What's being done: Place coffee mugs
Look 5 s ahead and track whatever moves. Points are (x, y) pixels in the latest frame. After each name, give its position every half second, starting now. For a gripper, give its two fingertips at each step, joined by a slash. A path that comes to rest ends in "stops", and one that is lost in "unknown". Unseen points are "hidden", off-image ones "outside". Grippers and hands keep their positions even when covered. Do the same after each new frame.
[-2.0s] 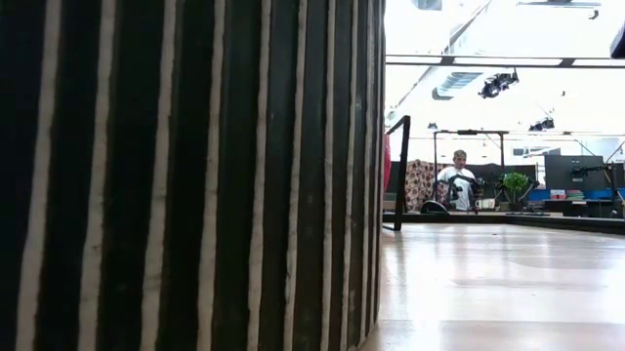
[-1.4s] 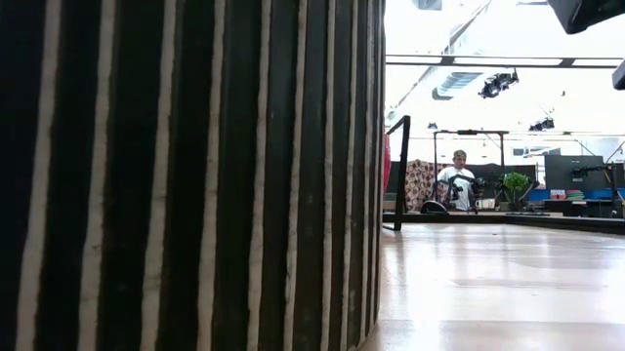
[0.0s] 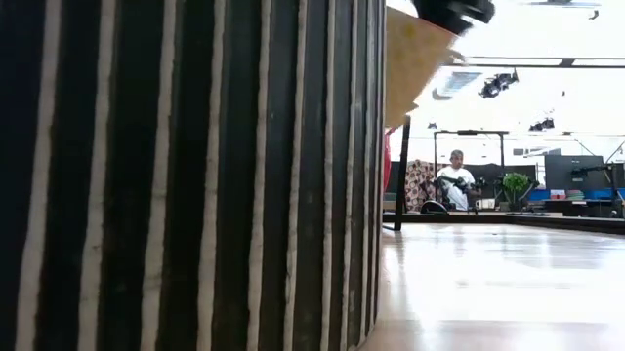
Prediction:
robot's left gripper: (72, 99)/(57, 97) (23, 120)/(4, 118) (0, 127)/outside (17, 126)/(1, 124) (18, 126)/(1, 124) (18, 124)/(1, 122) (18, 124)/(1, 121) (18, 124)/(1, 121) (18, 124)/(1, 121) (18, 124)/(1, 121) (149, 98)/(142, 97)
robot's right gripper: (418, 78)/(418, 78) (306, 23)/(306, 23) (250, 42)/(250, 42) (263, 106)/(263, 106) (265, 160)/(265, 160) (276, 171)/(276, 171) (287, 179)/(287, 179) (280, 179)/(282, 179) (264, 171)/(272, 173) (268, 147)/(277, 150) (346, 29)/(349, 35)

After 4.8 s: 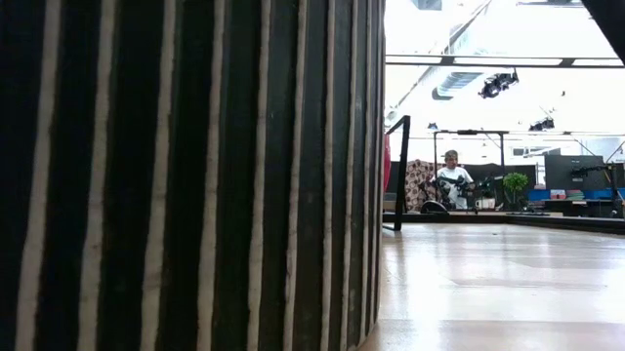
robot's left gripper: (78, 114)/(68, 112) (195, 86)/(187, 80) (244, 73)/(238, 67) (259, 115)/(251, 110) (247, 153)/(237, 150) (234, 140)/(233, 140) (231, 110)/(231, 109) (239, 125)/(239, 124) (241, 131)/(241, 131) (242, 135)/(242, 134) (241, 140)/(241, 140)
robot's right gripper: (302, 73)/(308, 79) (440, 40)/(447, 43) (544, 154)/(553, 162) (551, 170)/(558, 176) (561, 175)/(568, 181) (563, 177)/(570, 182) (561, 176)/(568, 181) (561, 176)/(568, 181) (565, 176)/(572, 182) stops

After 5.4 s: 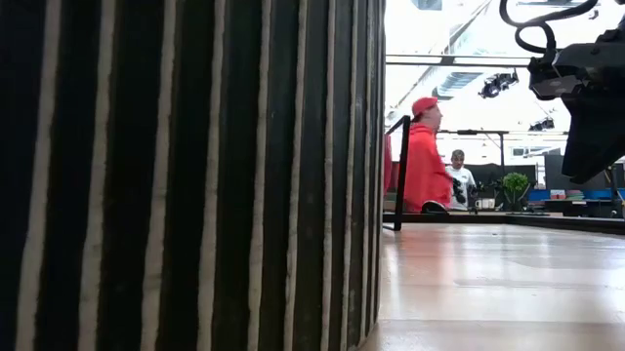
robot's left gripper: (246, 126)/(245, 125) (247, 130)/(246, 130) (245, 138)/(244, 138) (243, 142)/(242, 142) (240, 134)/(237, 133) (237, 69)/(233, 63) outside outside stops
robot's right gripper: (566, 175)/(573, 181) (565, 175)/(572, 181) (565, 174)/(572, 181) (565, 174)/(572, 181) (565, 174)/(572, 181) (532, 154)/(535, 162) (543, 150)/(542, 159) (539, 148)/(540, 158) (511, 69)/(491, 85) (578, 50)/(547, 65) (543, 60)/(522, 71)

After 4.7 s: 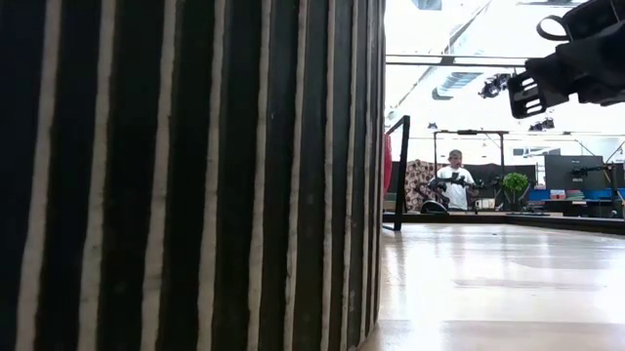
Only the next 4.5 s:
robot's left gripper: outside outside outside outside outside outside (125, 17)/(103, 3) (125, 27)/(104, 12) stops
robot's right gripper: (559, 51)/(533, 64) (540, 55)/(519, 68) stops

